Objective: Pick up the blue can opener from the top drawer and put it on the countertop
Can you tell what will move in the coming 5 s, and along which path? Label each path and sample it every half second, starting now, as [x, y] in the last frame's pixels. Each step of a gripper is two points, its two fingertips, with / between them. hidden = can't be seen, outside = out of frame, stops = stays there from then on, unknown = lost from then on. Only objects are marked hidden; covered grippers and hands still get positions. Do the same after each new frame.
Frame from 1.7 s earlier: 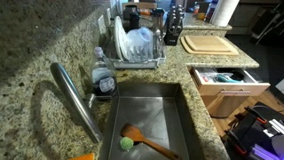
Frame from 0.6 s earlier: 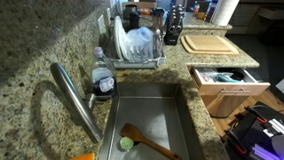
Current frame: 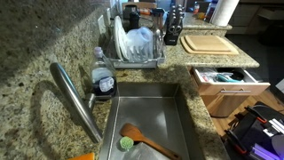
gripper: outside outside outside outside outside [273, 60]/[279, 67] [264, 61]/[265, 68] [256, 64]/[256, 71] [248, 67]/[248, 74] [238, 68]/[237, 75] [232, 70]/[230, 77]

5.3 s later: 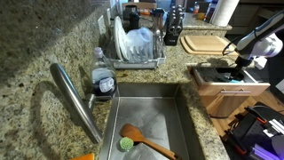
gripper: [234, 75]/[230, 80] [233, 75]/[230, 80] [232, 75]/[227, 80] [229, 79]/[225, 82] [228, 76]/[224, 81] [228, 76]/[224, 80] [229, 76]/[225, 80] [232, 78]/[227, 82] [230, 79]/[226, 83] [229, 79]/[227, 81] [228, 80]/[228, 80]

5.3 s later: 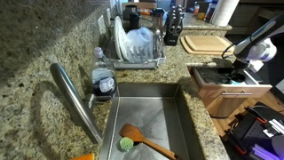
gripper: [229, 80]/[228, 80] [228, 79]/[225, 82] [229, 80]/[225, 84] [222, 77]/[217, 80] [231, 74]/[224, 78] [230, 73]/[223, 77] [226, 68]/[218, 72] [229, 70]/[218, 72] [230, 73]/[219, 73] [230, 79]/[218, 78] [226, 78]/[214, 77]

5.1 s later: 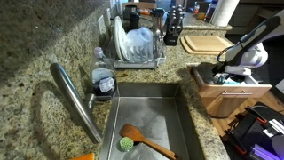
blue can opener: [228, 81] [228, 81] [228, 81] [228, 81] [228, 80] [227, 80] [224, 78] [222, 72] [223, 64] [221, 56] [216, 54]
gripper: [226, 78]/[214, 76] [230, 81]/[218, 78] [229, 81]/[217, 78] [228, 81]/[216, 78] [225, 80]/[218, 79] [222, 80]/[219, 79] [218, 77]/[214, 77] [215, 70]/[211, 70] [213, 59]/[210, 59] [214, 51]/[211, 52] [208, 49]/[205, 49]

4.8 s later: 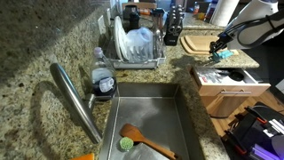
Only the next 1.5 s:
blue can opener: [221, 56] [209, 51] [205, 52] [202, 55]
gripper: [214, 52]/[210, 52] [201, 46]/[198, 46] [199, 48]/[196, 48] [193, 49]/[190, 48]

